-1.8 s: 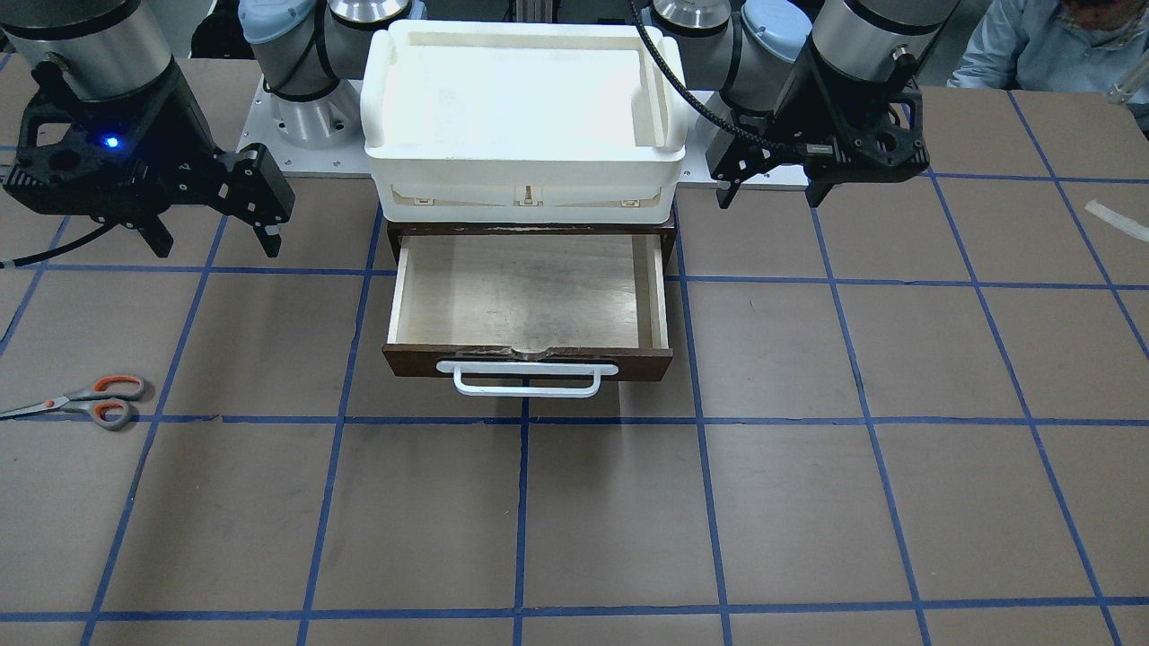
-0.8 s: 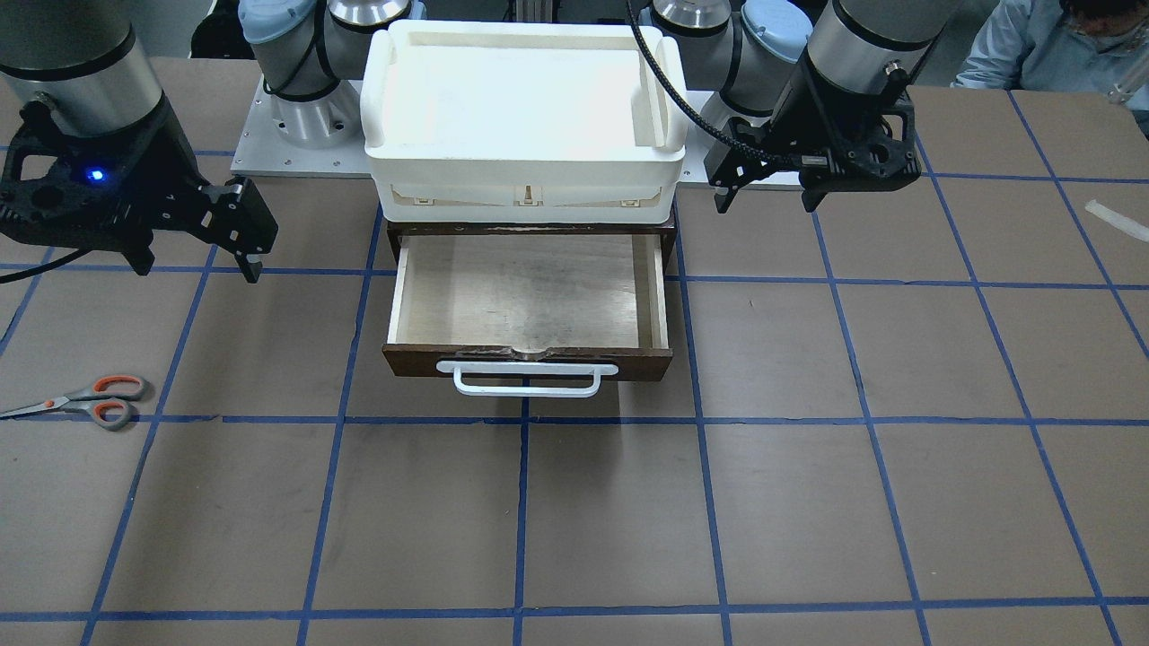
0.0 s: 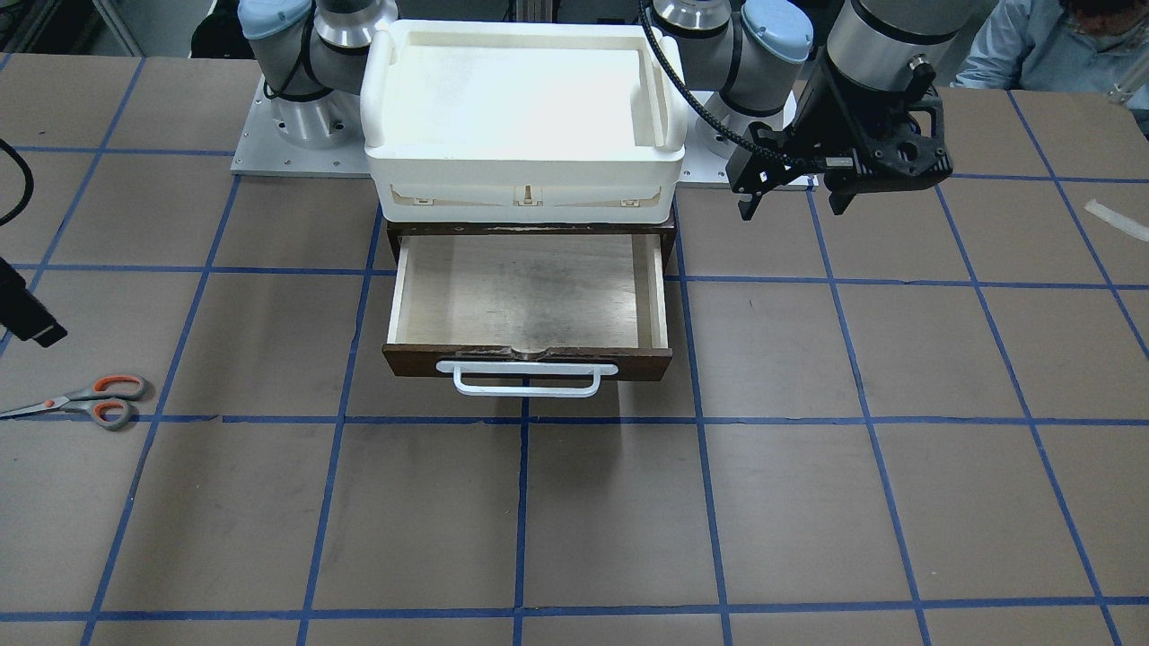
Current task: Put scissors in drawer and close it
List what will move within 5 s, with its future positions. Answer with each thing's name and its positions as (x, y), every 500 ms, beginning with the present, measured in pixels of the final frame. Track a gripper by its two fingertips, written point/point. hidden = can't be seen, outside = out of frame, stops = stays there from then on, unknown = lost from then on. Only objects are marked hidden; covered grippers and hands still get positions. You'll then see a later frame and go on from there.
robot's left gripper: (831, 206)/(747, 212) (831, 213)/(747, 219) (830, 215)/(746, 221) (830, 216)/(746, 221) (831, 219)/(747, 224) (835, 226)/(749, 231) (834, 226)/(749, 231) (844, 228)/(758, 234) (872, 229)/(786, 236) (865, 233)/(780, 239) (844, 217)/(759, 223)
robot's right gripper: (58, 337)/(8, 283) (3, 380)/(2, 310) (34, 403)/(43, 340) (49, 408)/(60, 350) (48, 428)/(63, 372) (53, 430)/(68, 380) (61, 425)/(72, 386) (66, 423)/(75, 390) stops

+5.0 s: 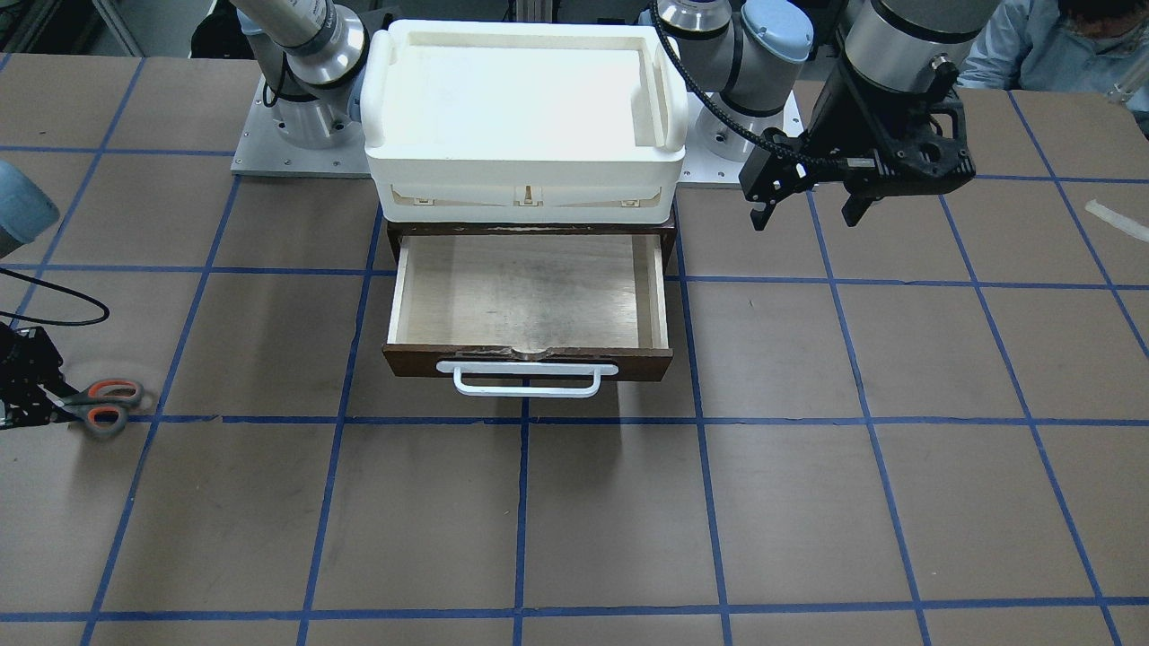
orange and grey scissors: (74, 409) (104, 395) (134, 380) (249, 358) (372, 333) (467, 309) (495, 313) (515, 314) (518, 311) stops
robot's right gripper: (66, 417)/(71, 397) (42, 416)/(47, 394) (114, 397)/(117, 373) (231, 370)/(232, 345) (369, 344)/(367, 320) (465, 316)/(463, 293) (500, 319)/(500, 297) (509, 321)/(511, 299) (511, 322)/(513, 300) (515, 316)/(517, 294) (520, 309)/(521, 287)

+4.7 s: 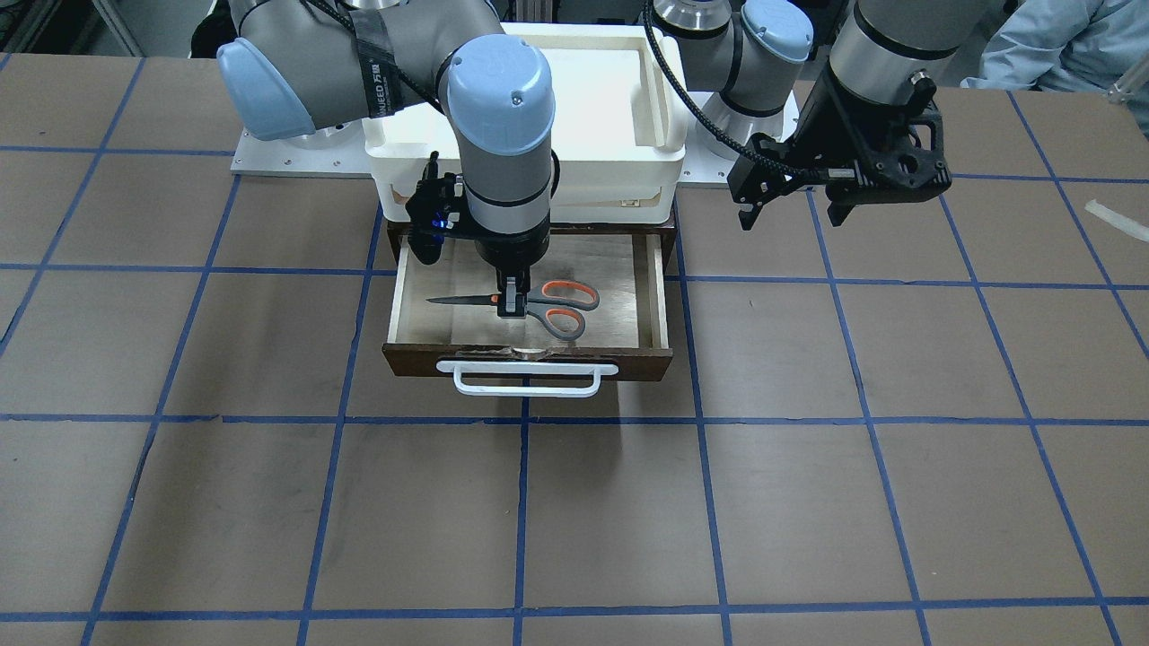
robot's left gripper: (830, 216)/(748, 222) (826, 222)/(745, 227) (826, 223)/(745, 228) (836, 224)/(753, 229) (836, 227)/(752, 232) (825, 264)/(743, 270) (787, 328)/(704, 333) (693, 384)/(611, 394) (624, 408)/(544, 422) (588, 413)/(512, 427) (576, 414)/(502, 425)
robot's right gripper: (517, 312)/(518, 290) (519, 308)/(521, 287) (518, 309)/(519, 288) (520, 311)/(521, 288) (525, 323)/(526, 273) (510, 322)/(509, 266) (404, 316)/(384, 254) (354, 271)/(287, 229) (345, 236)/(253, 221) (315, 226)/(216, 221) (326, 217)/(228, 217)

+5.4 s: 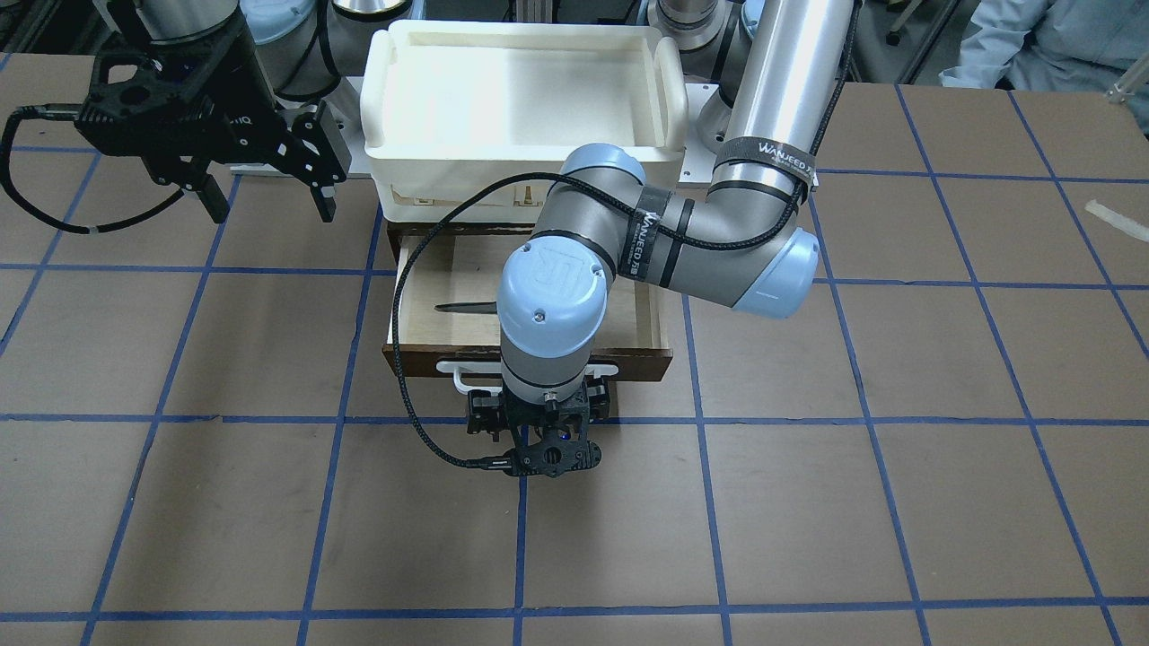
orange and grey scissors: (526, 310) (526, 310) (529, 302) (531, 284) (533, 265) (535, 248) hidden hidden hidden hidden hidden
wooden drawer with white handle: (528, 312) (528, 312) (532, 302) (533, 286) (533, 269) (535, 253) (533, 241) (531, 230) stops
robot's left gripper: (575, 417)/(502, 425) (575, 414)/(503, 419) (575, 394)/(504, 399) (580, 363)/(509, 368) (572, 343)/(502, 349) (578, 318)/(509, 324) (568, 290)/(502, 297) (568, 275)/(502, 282) (561, 302)/(493, 307) (574, 326)/(500, 329) (620, 265)/(538, 264)

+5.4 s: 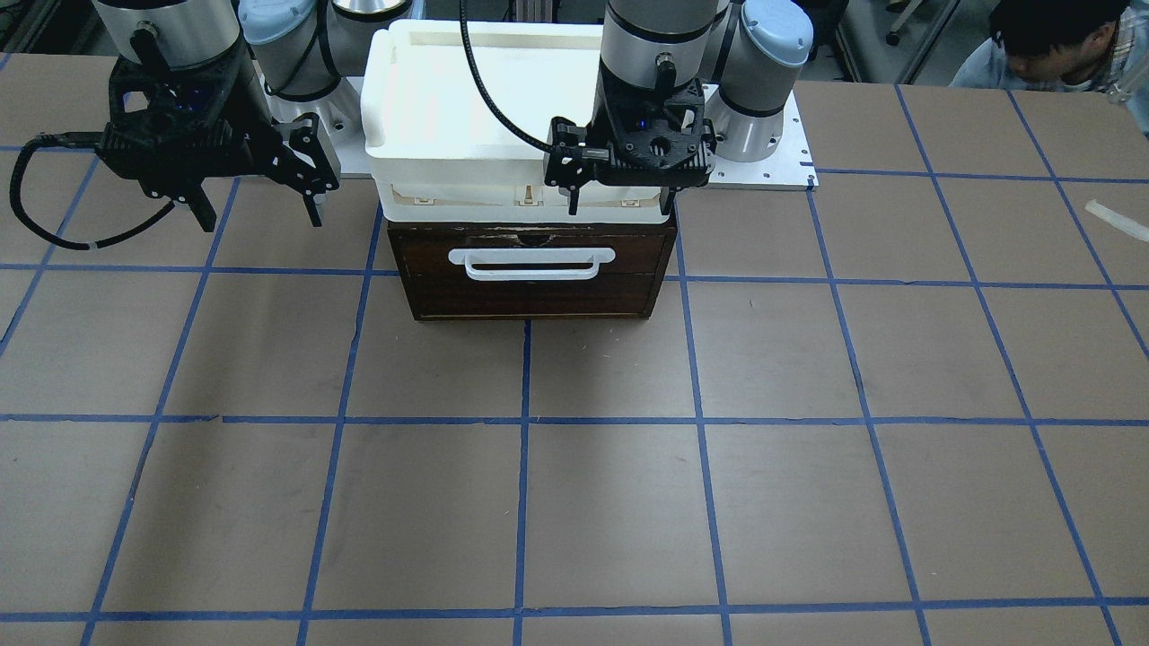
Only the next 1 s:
robot's left gripper: (661, 205)/(577, 207) (720, 190)/(636, 192) (782, 181)/(696, 184)

